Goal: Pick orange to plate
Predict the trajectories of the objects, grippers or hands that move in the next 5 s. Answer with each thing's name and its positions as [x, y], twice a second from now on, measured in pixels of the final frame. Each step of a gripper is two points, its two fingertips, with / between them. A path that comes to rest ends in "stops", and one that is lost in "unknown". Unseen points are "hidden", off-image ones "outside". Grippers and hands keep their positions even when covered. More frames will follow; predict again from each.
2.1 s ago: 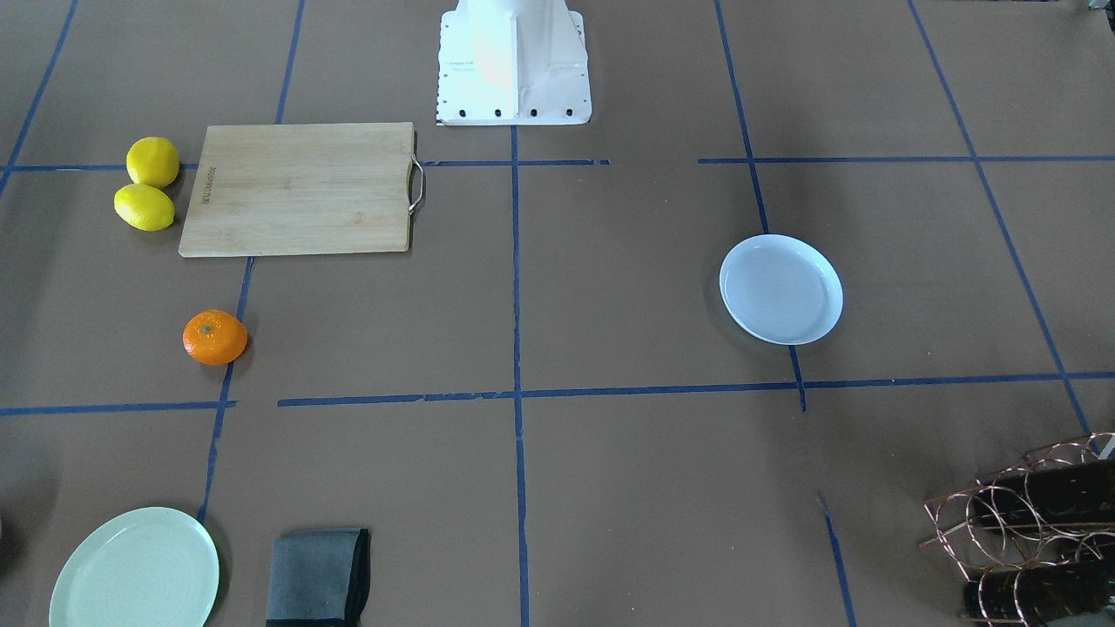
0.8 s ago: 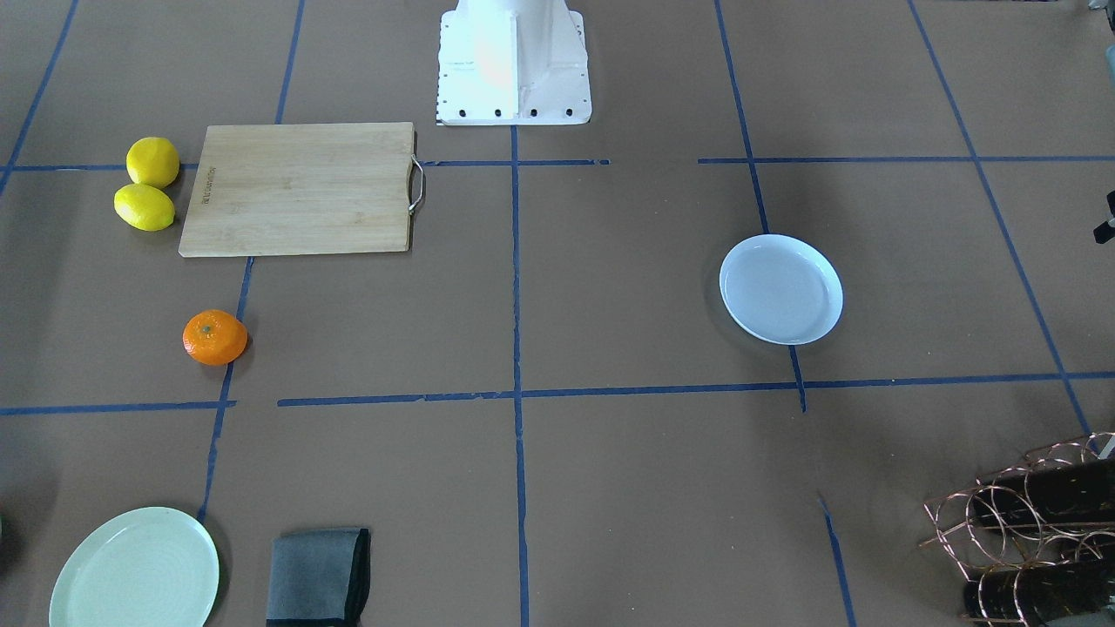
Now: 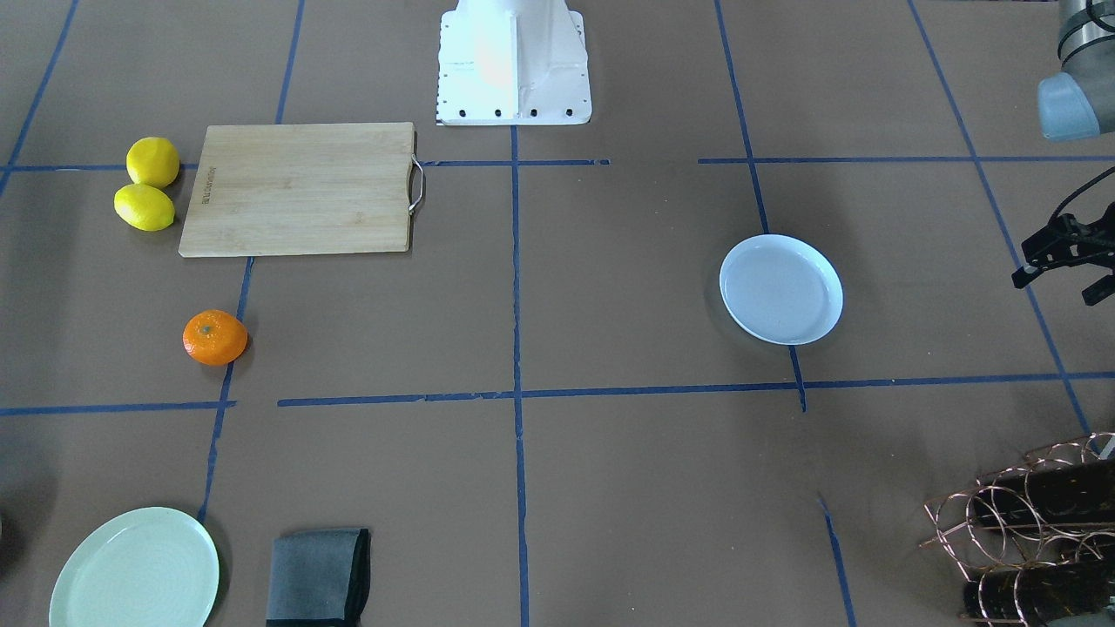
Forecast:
pale blue plate: [780, 289] [780, 289] [780, 289] [780, 289] [780, 289] [780, 289] [781, 290] [782, 296] [784, 303] [761, 309] [662, 310]
robot's left gripper: [1085, 301]/[1019, 284] [1008, 293]/[946, 287] [931, 273]/[879, 270] [891, 271]/[840, 269] [873, 279]/[822, 279] [859, 286]/[811, 286] [844, 289]/[816, 289] [831, 290]/[826, 290] [835, 288]/[833, 288] [840, 305]/[838, 305] [754, 305]/[752, 305]

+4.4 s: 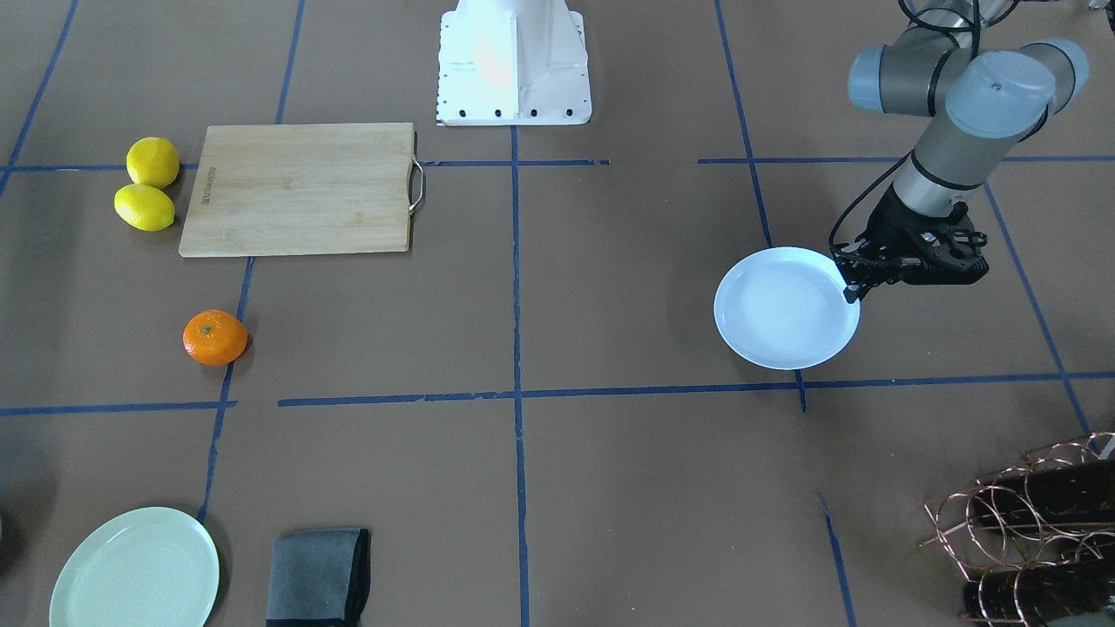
pale blue plate: [786, 308] [687, 310] [588, 311] [531, 311] [522, 310] [513, 308] stops
robot's left gripper: [850, 300]/[848, 300] [784, 306]/[782, 306] [647, 301]/[645, 302] [572, 287]/[570, 287] [572, 289]/[569, 290] [606, 302]/[574, 306] [659, 299]/[602, 303] [725, 297]/[658, 296] [802, 302]/[730, 296] [819, 304]/[746, 298] [819, 305]/[746, 298]
robot's right gripper: outside outside outside outside outside outside [49, 279]/outside [171, 290]/[101, 298] [229, 303]/[160, 310] [247, 323]/[178, 330] [243, 333]/[176, 339]

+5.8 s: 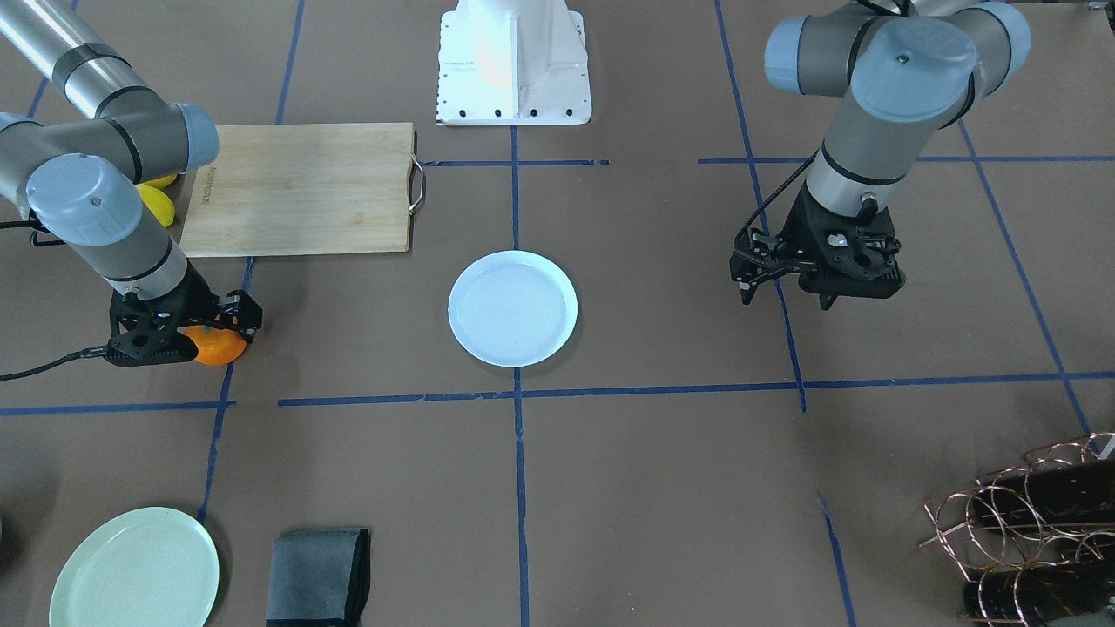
orange: [214, 338] [228, 332] [242, 326] [291, 320] [381, 314] [472, 309] [494, 308] [510, 308] stops
robot's left gripper: [820, 305]/[747, 299] [819, 306]/[747, 300] [820, 306]/[748, 301] [841, 312]/[766, 304] [909, 312]/[833, 298] [970, 307]/[892, 291] [990, 306]/[912, 289] [993, 306]/[916, 289] [1016, 302]/[937, 284] outside/[1057, 265] outside
robot's right gripper: [249, 340]/[183, 346] [254, 337]/[189, 343] [258, 331]/[206, 339] [325, 313]/[271, 322] [440, 305]/[389, 312] [502, 306]/[453, 313] [530, 305]/[482, 312] [542, 303]/[482, 313] [493, 296]/[424, 304] [320, 297]/[241, 313] [96, 305]/[11, 330]

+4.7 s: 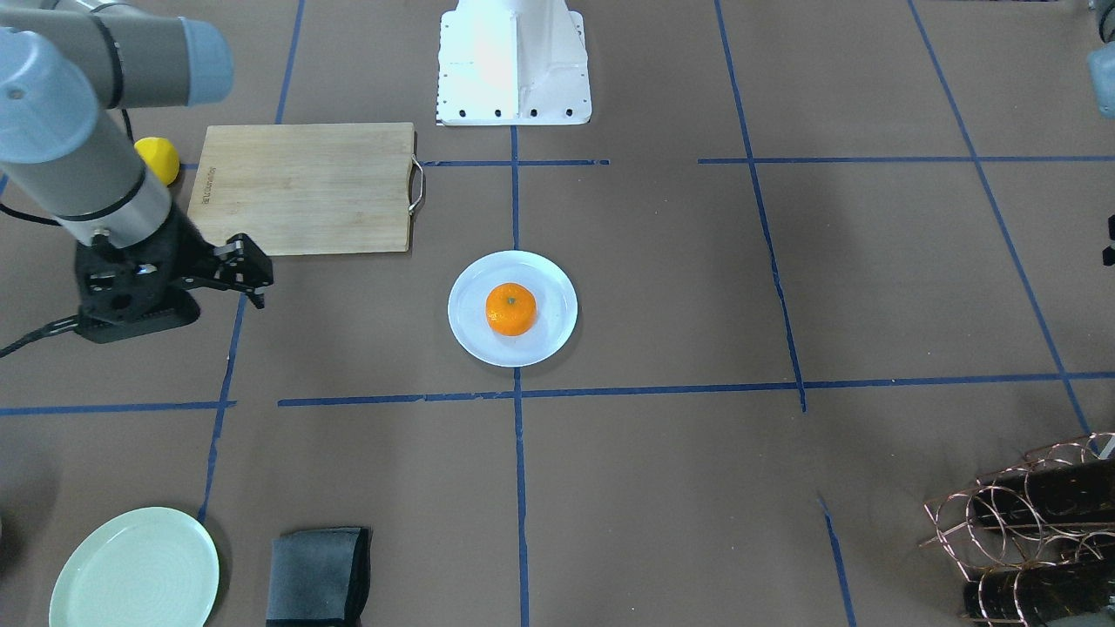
robot's left gripper: outside/[1107, 260] outside outside outside outside outside outside outside outside outside outside
robot's right gripper: [256, 303]/[175, 321] [30, 306]/outside outside outside outside outside outside outside outside outside outside

